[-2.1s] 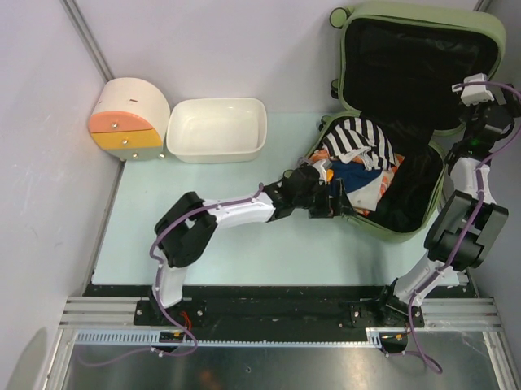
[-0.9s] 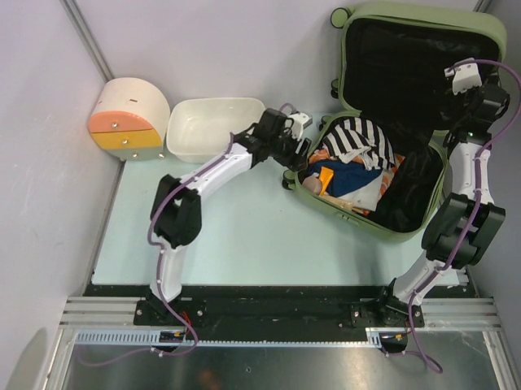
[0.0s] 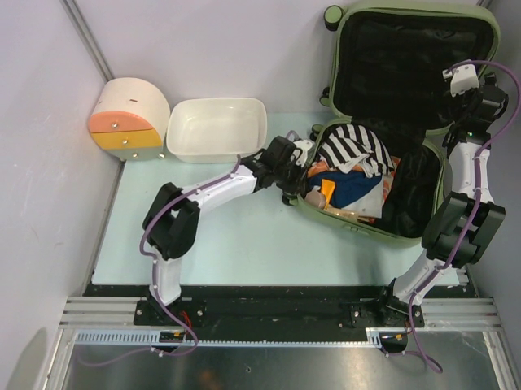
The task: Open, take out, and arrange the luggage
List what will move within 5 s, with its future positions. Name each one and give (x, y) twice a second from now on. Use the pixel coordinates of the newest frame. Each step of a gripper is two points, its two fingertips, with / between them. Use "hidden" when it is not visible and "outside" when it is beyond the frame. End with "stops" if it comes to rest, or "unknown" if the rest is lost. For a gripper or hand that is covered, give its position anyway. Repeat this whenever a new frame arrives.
white plastic tub: (217, 129) (217, 129) (217, 129) (217, 129) (220, 134) (227, 148) (234, 161) stops
robot's left gripper: (298, 187)/(304, 190) (255, 144)/(276, 156) (212, 138)/(231, 157) (222, 144)/(232, 165) (230, 156)/(233, 173) (244, 177)/(244, 180) (256, 183)/(255, 205) (243, 150)/(251, 175) (163, 136)/(188, 139) (110, 153)/(128, 149) (113, 143)/(125, 141)
robot's right gripper: (450, 102)/(484, 91) (434, 109)/(469, 93) (395, 146)/(422, 126) (372, 188)/(391, 171) (364, 203)/(381, 191) (351, 198)/(366, 188) (341, 203)/(355, 196) (342, 182)/(359, 178) (332, 182)/(350, 177) (333, 183)/(351, 177) (339, 183)/(357, 178)

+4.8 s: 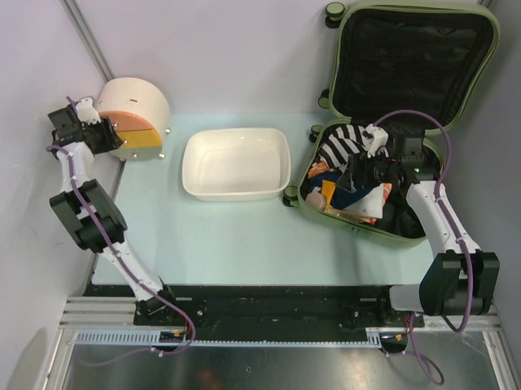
rounded organizer with colored drawers: (130, 119) (131, 118) (133, 118) (157, 123) (154, 123) (153, 124) stops
robot's left gripper: (110, 144)/(122, 141) (123, 141)/(134, 139) (131, 141)/(131, 141) (149, 147)/(149, 147) (147, 156)/(148, 156) (144, 162)/(152, 162) (136, 144)/(148, 142) (133, 128)/(142, 126) (142, 130)/(142, 130) (140, 145)/(141, 145) (129, 149)/(151, 145)
robot's right gripper: (337, 183)/(356, 177) (340, 184)/(359, 179) (341, 185)/(361, 179) (345, 184)/(364, 178) (345, 184)/(365, 178) (341, 191)/(360, 182) (338, 192)/(357, 183) (341, 192)/(360, 182) (342, 193)/(360, 183) (340, 193)/(359, 183) (328, 197)/(345, 185)

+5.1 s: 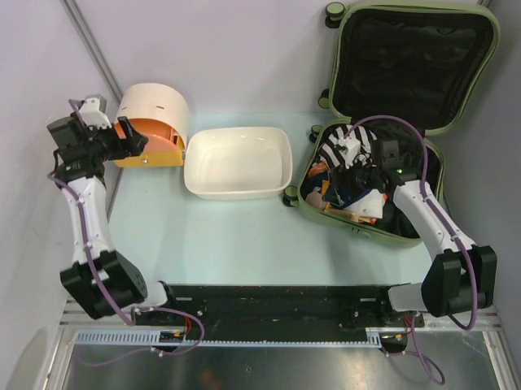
pink makeup compact: (315, 199) (315, 199) (314, 194) (309, 171) (281, 179) (275, 196) (272, 205) (272, 206) (200, 141) hidden hidden
robot's left gripper: (123, 141)/(147, 138) (129, 133)/(154, 134) (139, 133)/(166, 136) (230, 138)/(244, 169) (271, 163)/(271, 197) (279, 177)/(274, 208) (280, 194)/(274, 217) (279, 195)/(274, 218) (199, 137)/(215, 150) (119, 125)/(138, 121) (118, 118)/(136, 113)
robot's right gripper: (324, 198)/(338, 187) (315, 199)/(329, 196) (316, 201)/(320, 201) (310, 166)/(313, 166) (285, 178)/(286, 177) (278, 196)/(278, 194) (277, 203)/(276, 201) (279, 200)/(278, 195) (317, 150)/(326, 149) (316, 154)/(326, 153) (315, 157)/(325, 156)

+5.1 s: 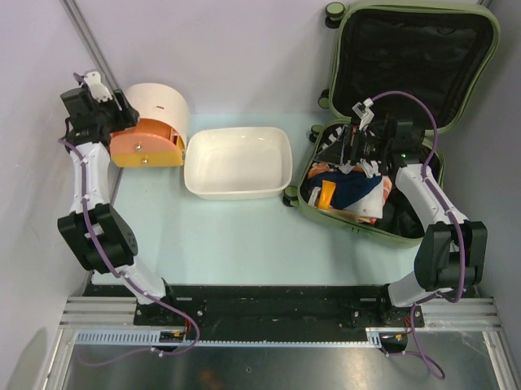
orange tube with white cap: (326, 196) (326, 196) (326, 196) (326, 196) (326, 196) (326, 196) (326, 196) (326, 196) (326, 192) (324, 163) (304, 145)
robot's left gripper: (119, 117)/(137, 113) (124, 129)/(142, 125) (121, 126)/(144, 121) (118, 130)/(130, 128) (136, 156)/(143, 154) (133, 132)/(142, 130) (139, 129)/(155, 126) (111, 93)/(138, 93) (135, 106)/(160, 108) (211, 125)/(228, 138) (262, 142)/(272, 156)
robot's right gripper: (315, 157)/(325, 156) (314, 158)/(325, 157) (313, 159)/(323, 158) (313, 160)/(323, 159) (313, 162)/(323, 160) (313, 171)/(326, 167) (319, 184)/(336, 177) (315, 202)/(333, 197) (323, 205)/(327, 204) (321, 169)/(324, 168) (291, 153)/(294, 151)

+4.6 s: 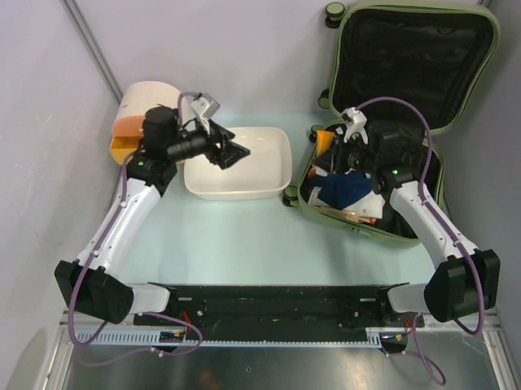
orange tube with white cap: (323, 152) (300, 142) (286, 149) (270, 149) (190, 146) (159, 144) (155, 144) (151, 144) (148, 144) hidden hidden
robot's left gripper: (233, 135)/(248, 149) (267, 144)/(276, 158) (273, 137)/(279, 148) (280, 145)/(280, 145) (202, 127)/(202, 127) (155, 127)/(155, 127) (153, 136)/(154, 138) (142, 126)/(148, 136) (142, 159)/(143, 159) (147, 143)/(149, 143) (146, 138)/(155, 138)
robot's right gripper: (313, 161)/(317, 160) (287, 150)/(289, 148) (274, 159)/(276, 157) (267, 167)/(269, 160) (293, 160)/(306, 147) (294, 165)/(307, 152) (295, 167)/(308, 153) (305, 168)/(319, 155) (330, 190)/(343, 183) (342, 212)/(348, 208) (334, 219)/(347, 209)

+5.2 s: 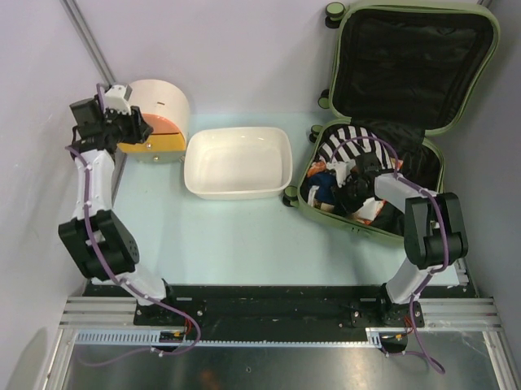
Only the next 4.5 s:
beige and gold cosmetic tube: (339, 213) (352, 201) (348, 201) (341, 200) (340, 201) (340, 200) (340, 191) (336, 187) (336, 184) (339, 179)
navy garment: (341, 187) (340, 174) (340, 176) (340, 178) (340, 179) (342, 180) (344, 193) stops
robot's left gripper: (143, 127)/(153, 128) (181, 137)/(191, 143) (230, 151)/(238, 163) (317, 188)/(314, 198) (330, 189)/(325, 202) (329, 190)/(327, 196) (328, 181)/(325, 189) (320, 177)/(314, 193) (176, 147)/(192, 149) (147, 169)/(153, 164)
robot's right gripper: (338, 214)/(340, 212) (349, 193)/(350, 193) (349, 199)/(350, 198) (342, 203)/(342, 201) (340, 203)/(340, 201) (339, 206)/(344, 195) (334, 203)/(340, 187) (332, 200)/(333, 197) (332, 185)/(334, 183) (333, 183)/(335, 180)

